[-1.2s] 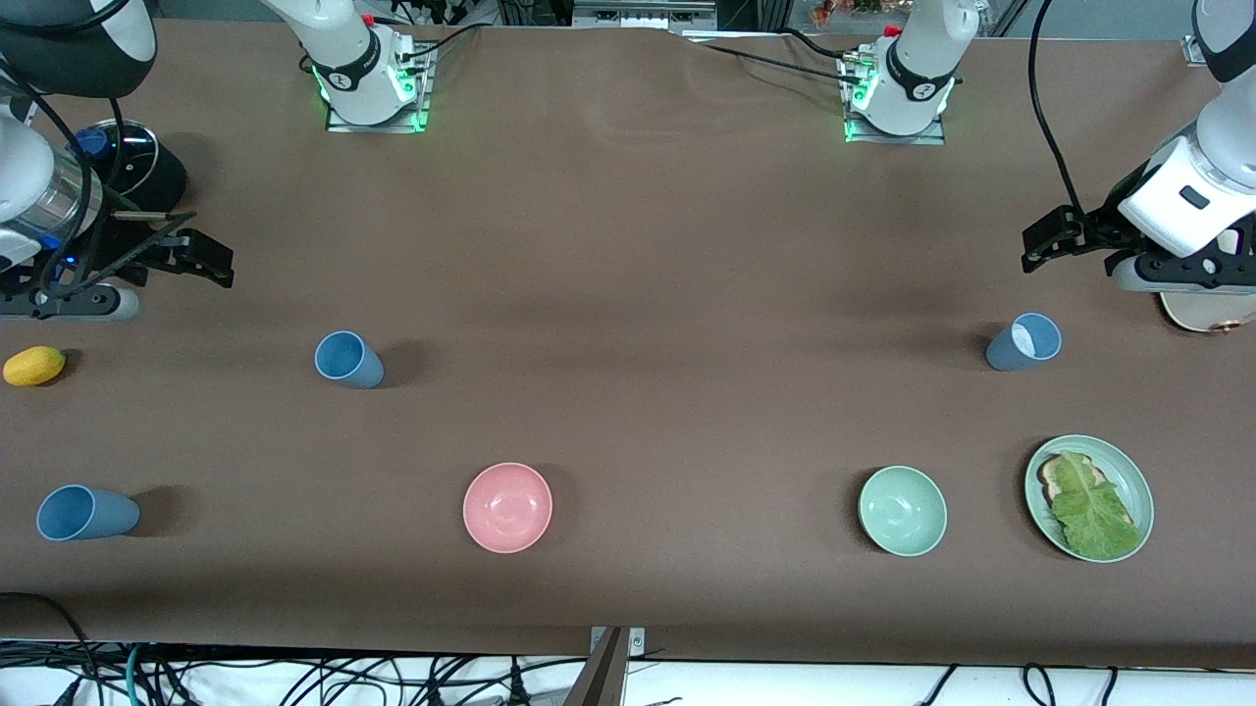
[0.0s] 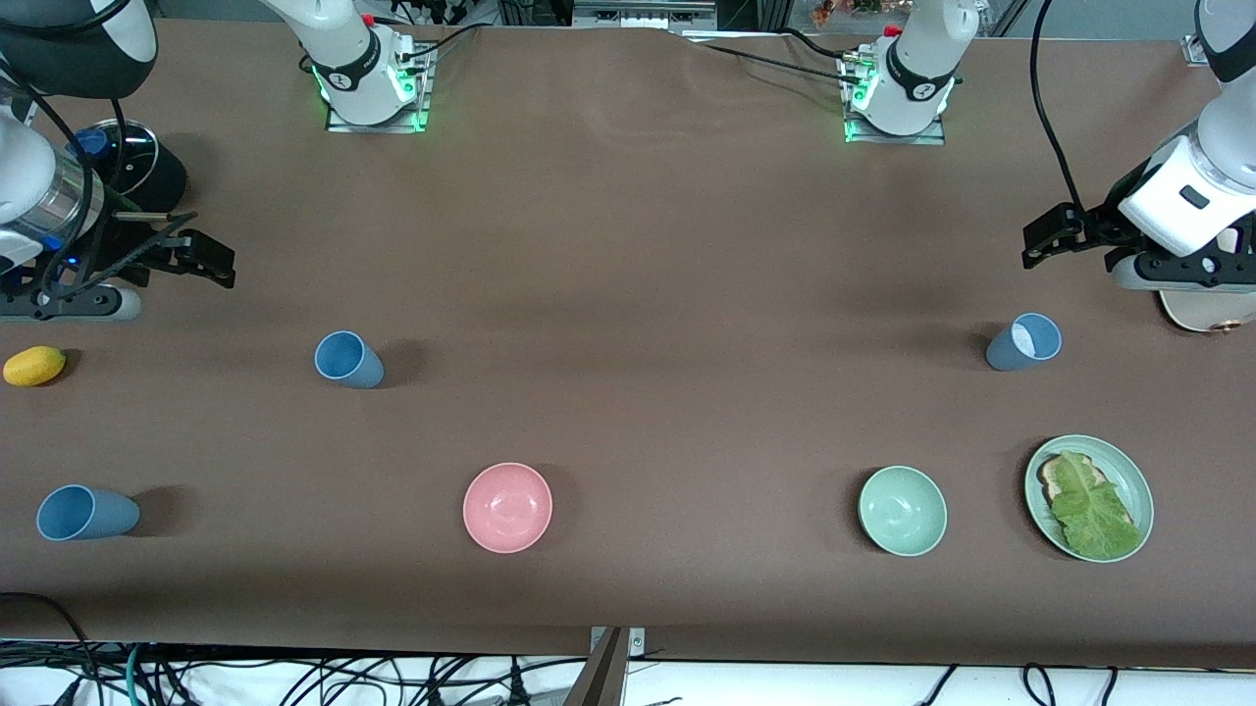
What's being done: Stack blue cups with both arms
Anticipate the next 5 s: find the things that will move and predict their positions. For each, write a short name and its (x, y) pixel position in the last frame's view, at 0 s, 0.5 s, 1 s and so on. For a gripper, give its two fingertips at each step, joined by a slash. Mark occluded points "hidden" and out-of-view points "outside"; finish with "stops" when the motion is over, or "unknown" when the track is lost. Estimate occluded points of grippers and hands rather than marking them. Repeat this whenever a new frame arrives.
blue cup with pale interior: (1023, 341) (1023, 341) (1023, 341) (1023, 341) (1023, 341) (1023, 341) (1022, 341) (1020, 341) (1014, 341) (890, 326) (767, 312)
robot's left gripper: (1027, 260)/(1104, 263) (1027, 259)/(1103, 263) (1032, 258)/(1107, 261) (1031, 256)/(1107, 259) (1055, 265)/(1132, 264) (1080, 317)/(1144, 318) (1042, 332)/(1094, 335) (1039, 338)/(1047, 339) (1040, 344)/(1041, 344) (950, 327)/(951, 327) (766, 308)/(768, 308)
robot's right gripper: (152, 281)/(230, 282) (152, 281)/(230, 282) (152, 281)/(230, 282) (152, 281)/(230, 282) (152, 281)/(230, 282) (155, 292)/(231, 293) (182, 324)/(254, 325) (182, 324)/(255, 320) (184, 338)/(255, 331) (250, 351)/(310, 345) (277, 366)/(332, 361)

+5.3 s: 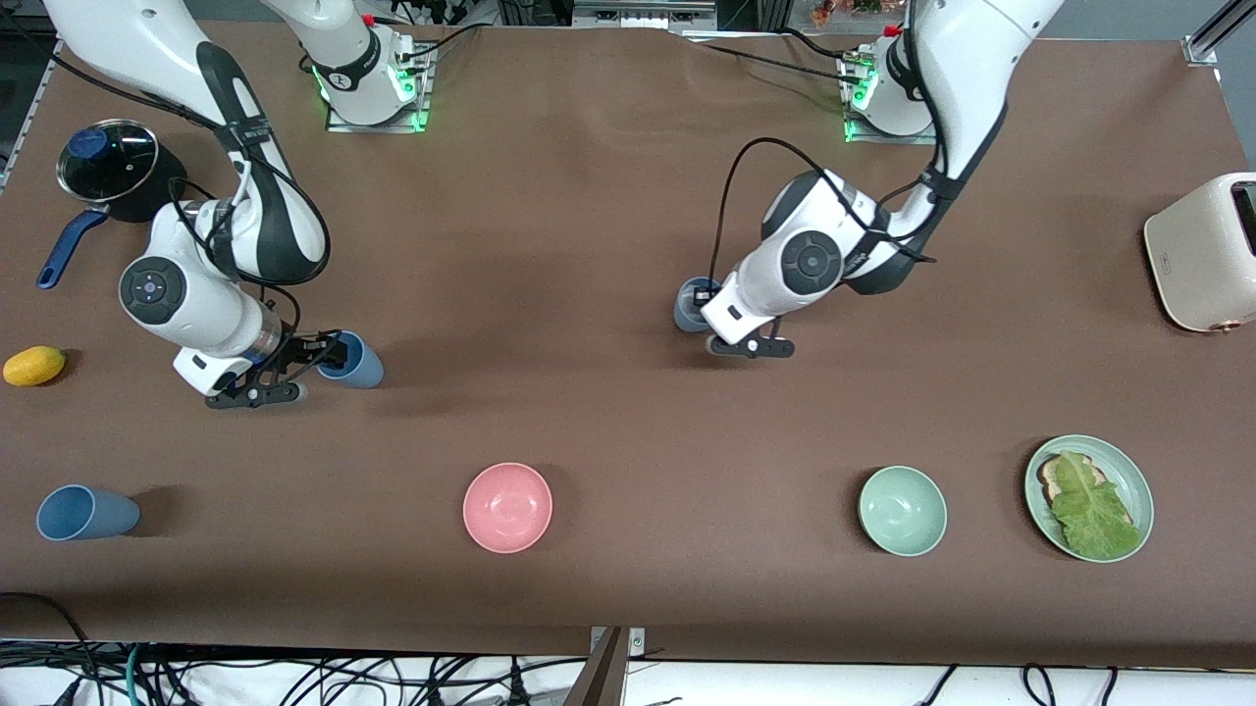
blue cup: (349, 359) (361, 357) (373, 355) (490, 324) (627, 284) (677, 275) (683, 277) stops
robot's left gripper: (719, 305)/(720, 305) (696, 300)/(702, 301) (710, 293)/(755, 297) (854, 286)/(923, 292) (956, 291)/(1030, 304) (1017, 275)/(1095, 285) (1009, 261)/(1087, 272) stops
robot's right gripper: (286, 369)/(339, 364) (323, 367)/(337, 365) (339, 363)/(342, 363) (456, 328)/(459, 328) (608, 277)/(611, 278) (652, 264)/(654, 265) (659, 258)/(662, 259) (660, 261)/(662, 262) (624, 280)/(658, 293) (441, 310)/(507, 319) (231, 282)/(303, 283)

